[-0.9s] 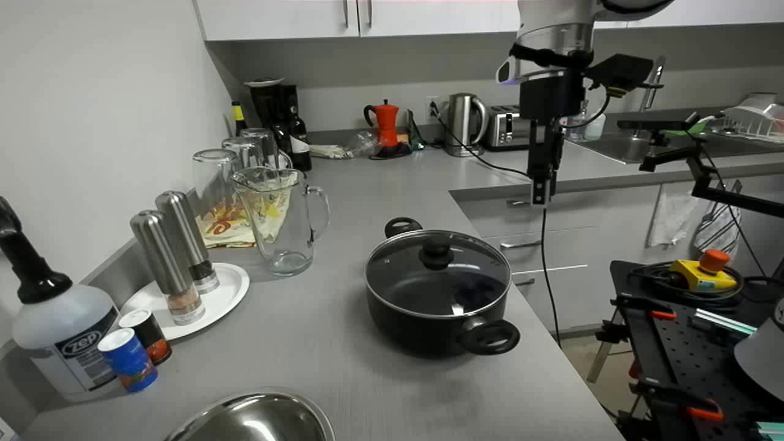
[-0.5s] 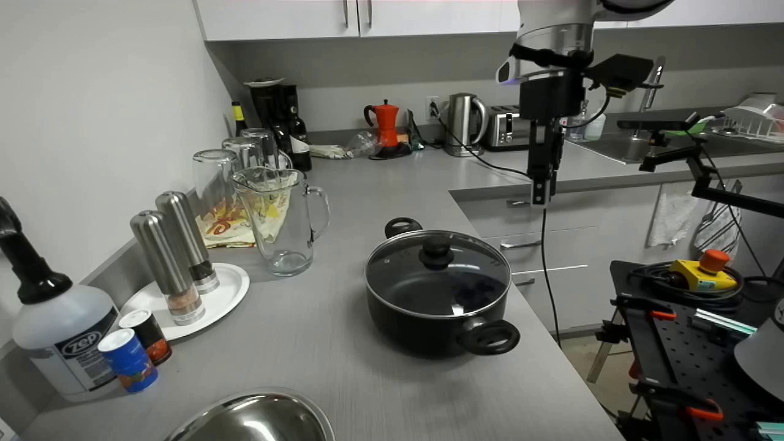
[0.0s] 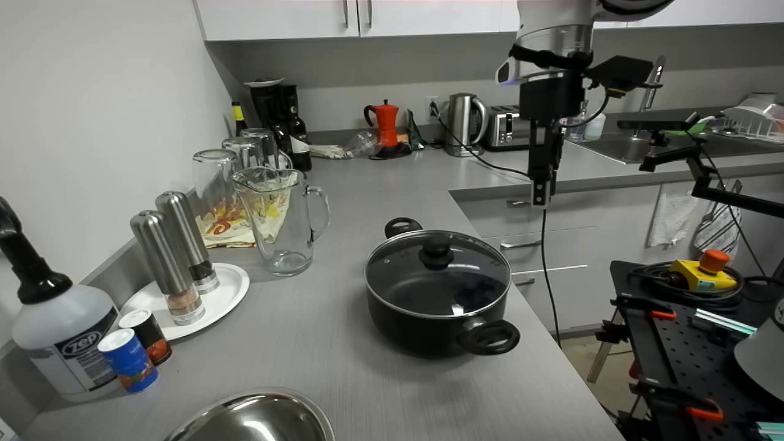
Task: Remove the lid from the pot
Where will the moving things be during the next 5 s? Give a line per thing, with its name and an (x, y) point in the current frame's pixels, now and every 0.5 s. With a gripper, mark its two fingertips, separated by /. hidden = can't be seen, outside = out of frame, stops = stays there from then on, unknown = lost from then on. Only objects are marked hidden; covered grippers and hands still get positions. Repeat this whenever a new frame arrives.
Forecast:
glass pot lid with black knob: (437, 271) (437, 271) (437, 271) (437, 271) (437, 271) (437, 271) (438, 271) (439, 272) (441, 273) (446, 268) (461, 247)
gripper: (547, 196)/(539, 209) (528, 188)/(523, 209) (474, 185)/(468, 211) (437, 186)/(434, 216) (410, 197)/(408, 229) (406, 227)/(408, 260) (423, 239)/(428, 272) (431, 244)/(434, 269) (430, 243)/(432, 260) (439, 237)/(441, 254) (452, 217)/(453, 232)

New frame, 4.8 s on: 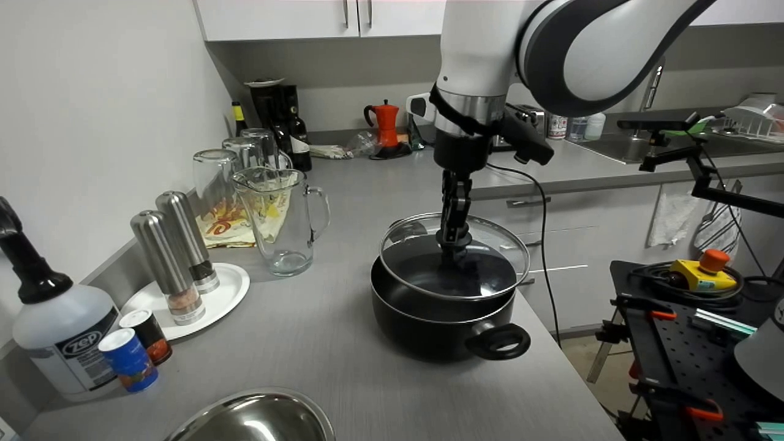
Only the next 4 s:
glass pot lid with black knob: (454, 255) (471, 234) (484, 225) (497, 217) (510, 209) (487, 210) (463, 219) (442, 229) (432, 234)
gripper: (447, 224)/(449, 240) (465, 209)/(463, 222) (489, 192)/(482, 201) (510, 188)/(501, 196) (513, 191)/(500, 197) (492, 191)/(477, 197) (470, 200)/(454, 206) (449, 216)/(433, 221) (439, 221)/(423, 226)

